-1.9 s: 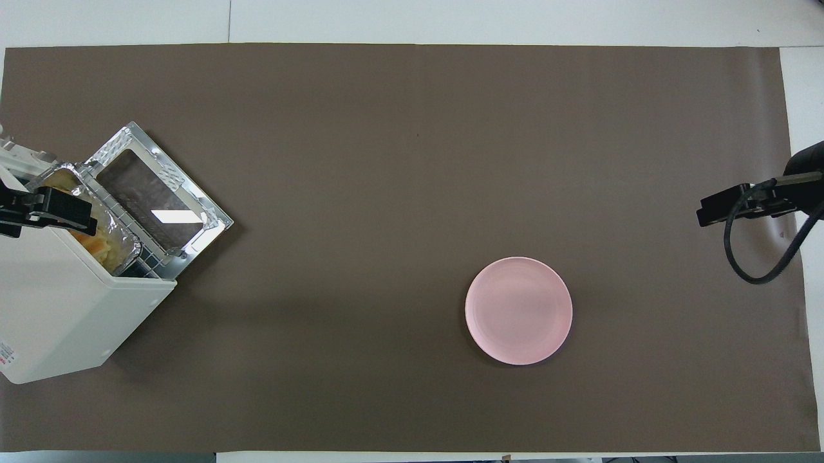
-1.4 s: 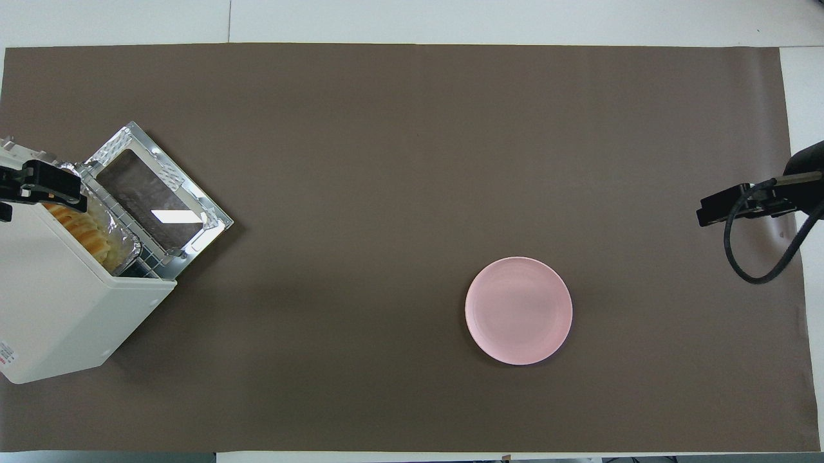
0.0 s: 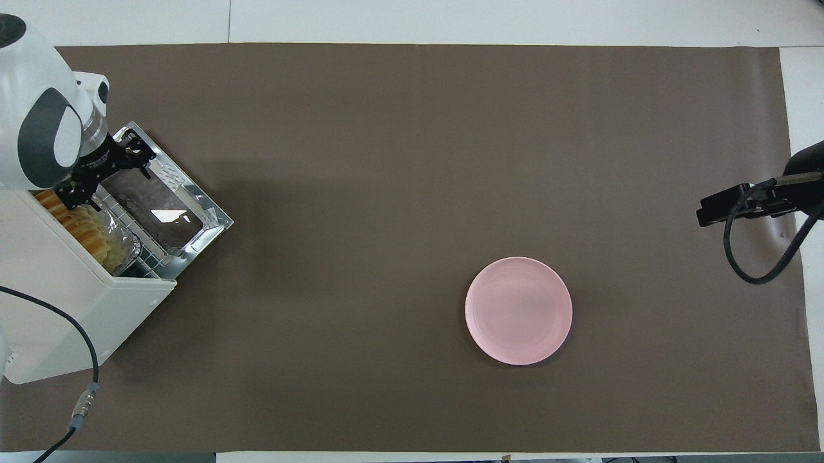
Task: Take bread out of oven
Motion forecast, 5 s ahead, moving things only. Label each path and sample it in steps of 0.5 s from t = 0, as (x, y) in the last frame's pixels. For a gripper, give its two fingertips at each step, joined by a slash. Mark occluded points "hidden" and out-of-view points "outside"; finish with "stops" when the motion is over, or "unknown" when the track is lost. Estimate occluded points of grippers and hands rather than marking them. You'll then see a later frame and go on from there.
foil tray: (84, 220) (85, 219) (110, 203) (201, 168) (322, 190) (324, 215) stops
golden ridged bread: (77, 224) (79, 223) (106, 206) (203, 163) (323, 183) (324, 205) stops
robot's left gripper: (139, 173)/(93, 203) (143, 201)/(114, 220) (130, 200)/(129, 201) (255, 159)/(254, 160) (367, 219)/(367, 219) (360, 226)/(344, 226) (235, 163)/(177, 177) (88, 192)/(21, 207) (65, 215)/outside (76, 237)/(5, 248) (82, 232)/(13, 241)
robot's right gripper: (771, 209)/(703, 217) (771, 209)/(703, 217) (771, 209)/(703, 217) (771, 209)/(704, 217) (773, 209)/(706, 217) (776, 209)/(709, 217) (761, 208)/(694, 215) (615, 201)/(551, 200) (484, 204)/(430, 196) (418, 202)/(370, 191) (389, 220)/(343, 214)

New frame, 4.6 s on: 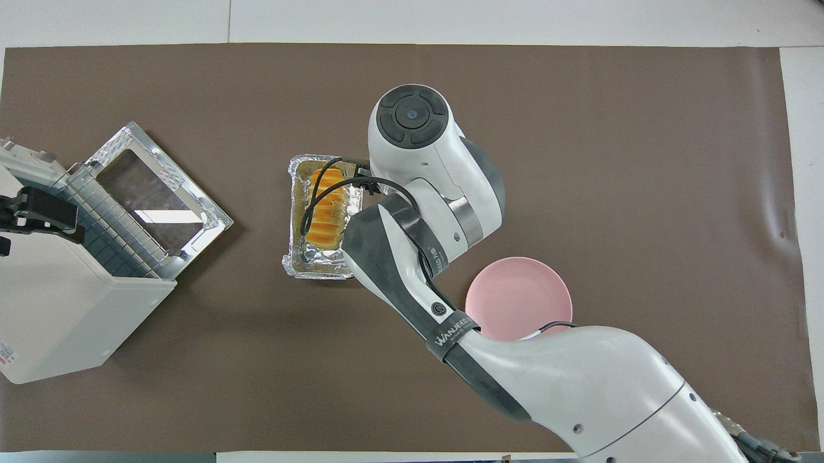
foil tray: (324, 217) (324, 217) (324, 217) (330, 217) (348, 205) (419, 172) (499, 149) (509, 156) stops
golden ridged bread: (324, 207) (324, 207) (324, 207) (328, 207) (347, 195) (417, 164) (494, 141) (500, 149) stops
robot's right gripper: (413, 204)/(365, 194) (388, 222)/(343, 216) (377, 215)/(362, 213) (368, 212)/(367, 212) (406, 184)/(405, 184) (467, 150)/(467, 150) (542, 135)/(541, 135) (543, 152)/(541, 153) (571, 156)/(534, 157) (545, 157)/(498, 158) (540, 156)/(494, 157)

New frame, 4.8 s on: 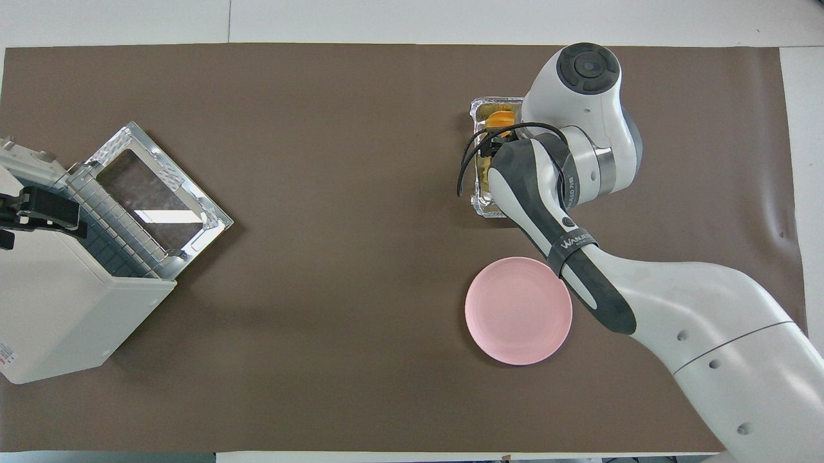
golden ridged bread: (500, 150) (500, 150) (503, 150) (507, 150) (518, 147) (525, 148) (525, 235) (520, 285) (511, 300) stops
robot's right gripper: (541, 156)/(496, 157) (536, 157)/(491, 158) (527, 159)/(495, 160) (513, 158)/(508, 158) (525, 152)/(520, 152) (537, 159)/(532, 159) (531, 240)/(526, 240) (530, 304)/(525, 304) (514, 309)/(509, 309) (516, 310)/(496, 311) (554, 273)/(501, 275)

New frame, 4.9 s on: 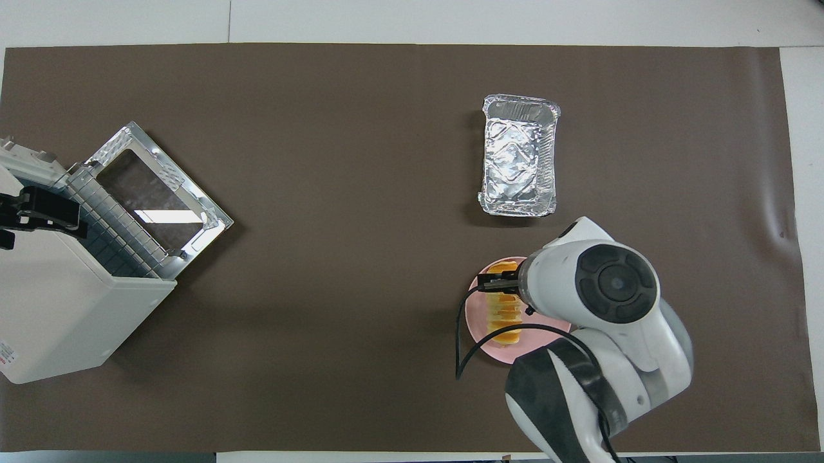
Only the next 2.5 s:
robot's right gripper: (538, 290)/(488, 291) (687, 206)/(627, 217) (757, 228)/(691, 242) (763, 222)/(697, 235) (767, 222)/(702, 234) (771, 223)/(706, 233)

